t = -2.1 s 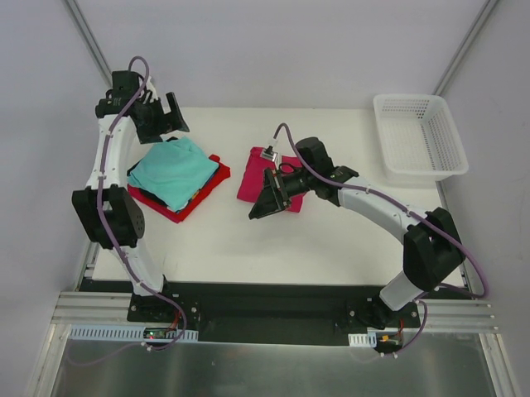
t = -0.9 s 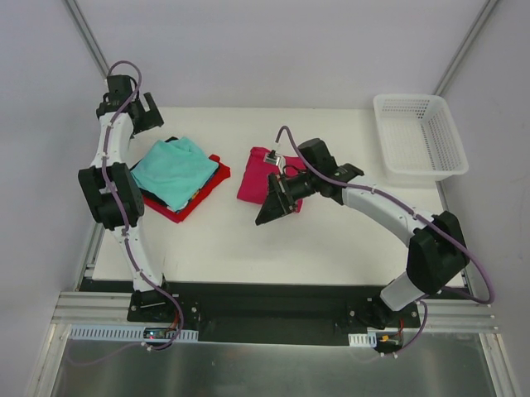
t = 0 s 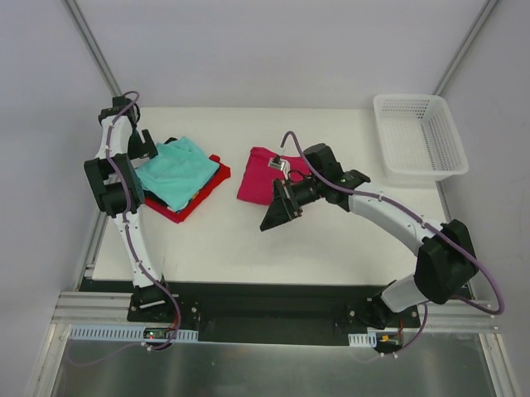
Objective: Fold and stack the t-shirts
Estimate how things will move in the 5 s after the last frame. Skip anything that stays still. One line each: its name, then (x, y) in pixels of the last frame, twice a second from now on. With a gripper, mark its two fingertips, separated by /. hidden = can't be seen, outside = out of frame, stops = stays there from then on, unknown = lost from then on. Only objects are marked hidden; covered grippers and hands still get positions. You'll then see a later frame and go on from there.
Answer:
magenta folded t-shirt: (272, 179) (273, 179) (282, 178) (287, 178) stops
stack of folded teal, black and red t-shirts: (178, 179) (189, 186) (208, 201) (214, 205) stops
robot's left gripper: (126, 173)/(152, 165) (135, 189)/(161, 180) (152, 208)/(179, 201) (145, 201)/(174, 193) (201, 142)/(226, 135) (232, 170)/(253, 160) (232, 165)/(254, 157) (263, 159)/(284, 150) (261, 167)/(282, 155) (244, 164)/(264, 151) (249, 167)/(268, 154)
robot's right gripper: (260, 228)/(267, 226) (264, 230)/(269, 226) (265, 229)/(271, 225) (268, 227)/(275, 222) (279, 204)/(295, 203) (301, 198)/(319, 204) (316, 193)/(333, 203) (319, 188)/(334, 198) stops

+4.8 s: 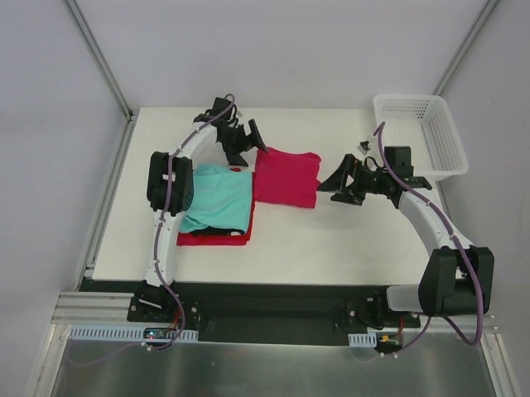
robot's left gripper: (249, 164)/(268, 151) (251, 166)/(269, 153) (259, 173)/(278, 160) (262, 176)/(279, 163) (263, 176)/(279, 164) (264, 176)/(279, 164) (264, 178)/(278, 167) (266, 180)/(274, 173) (266, 179)/(272, 174) (268, 177)/(268, 177) (270, 167)/(270, 167)
robot's right gripper: (318, 188)/(331, 197) (318, 183)/(330, 192) (317, 183)/(330, 194) (328, 173)/(340, 186) (324, 176)/(334, 191) (310, 174)/(319, 189) (300, 170)/(309, 184) (296, 172)/(304, 184) (300, 182)/(304, 188) (304, 190)/(304, 190) (304, 183)/(304, 183)

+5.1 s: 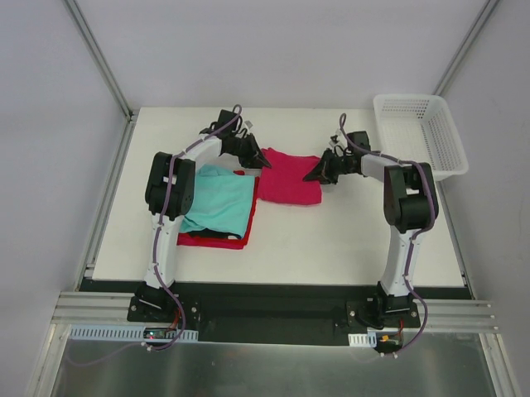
magenta folded t-shirt: (291, 178) (293, 171) (293, 162) (288, 155) (282, 147) (261, 148) (243, 160) (232, 169) (228, 174) (226, 175) (222, 198)
robot's left gripper: (270, 166)/(271, 166) (271, 164)/(272, 164) (272, 149)/(272, 149) (268, 144)/(269, 143) (257, 135)/(257, 134) (237, 129)/(238, 129) (219, 144)/(220, 144) (208, 155)/(208, 154) (202, 161)/(202, 161) (202, 158)/(202, 158) (198, 186)/(198, 186)
robot's right gripper: (305, 180)/(305, 180) (306, 175)/(306, 175) (306, 161)/(306, 161) (304, 159)/(304, 159) (297, 149)/(297, 149) (278, 149)/(278, 149) (260, 164)/(260, 164) (248, 171)/(248, 171) (242, 176)/(242, 176) (241, 173)/(241, 173) (234, 201)/(234, 201)

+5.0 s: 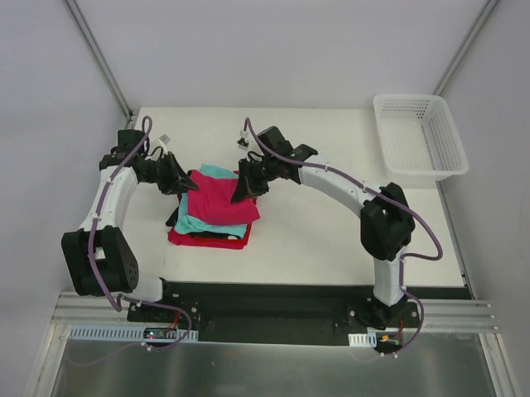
robot's left gripper: (197, 187)/(198, 186) (197, 193)/(197, 193) (198, 196)/(199, 195) (190, 202)/(208, 187) (190, 206)/(208, 192) (196, 205)/(212, 191) (204, 205)/(216, 190) (200, 184)/(212, 172) (213, 175)/(215, 172) (214, 162)/(217, 160) (212, 164)/(221, 154)
robot's right gripper: (234, 202)/(234, 202) (232, 208)/(232, 208) (232, 207)/(233, 207) (234, 208)/(240, 208) (238, 212)/(246, 212) (236, 210)/(244, 210) (239, 207)/(246, 207) (239, 207)/(246, 207) (243, 203)/(249, 204) (246, 201)/(253, 202) (248, 202)/(255, 202)

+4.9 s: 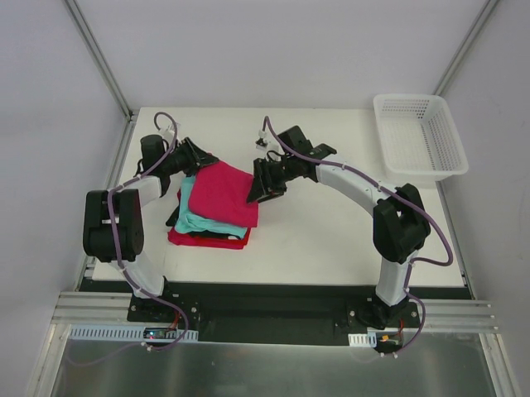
robot's left gripper: (215, 160)/(218, 157) (211, 168)/(223, 156) (215, 191)/(230, 179) (212, 186)/(229, 175) (212, 177)/(229, 166) (212, 175)/(227, 166) (214, 174)/(214, 173) (210, 171)/(211, 171) (210, 167)/(210, 166) stops
robot's right gripper: (248, 202)/(255, 202) (248, 202)/(256, 202) (255, 204)/(263, 204) (255, 203)/(262, 203) (256, 199)/(263, 199) (257, 198)/(263, 198) (258, 199)/(264, 199) (259, 200)/(266, 200) (276, 179)/(286, 183) (264, 172)/(276, 178) (253, 178)/(264, 185)

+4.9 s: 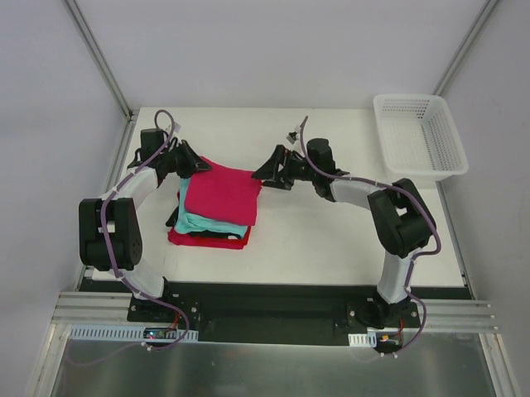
robot's left gripper: (210, 166)/(210, 166) (210, 166)/(210, 166) (210, 166)/(210, 166) (210, 167)/(210, 166) (210, 167)/(210, 167) (203, 159)/(204, 159) (200, 161)/(201, 161) (203, 161)/(204, 161) (206, 166)/(206, 165) (201, 172)/(203, 170) (176, 176)/(189, 160)
robot's right gripper: (252, 176)/(263, 183) (253, 180)/(264, 188) (244, 188)/(255, 196) (244, 187)/(252, 192) (246, 189)/(247, 190) (241, 183)/(242, 184) (239, 184)/(240, 185) (240, 185)/(241, 186) (242, 187)/(244, 188) (250, 185)/(255, 188) (258, 188)/(272, 195)

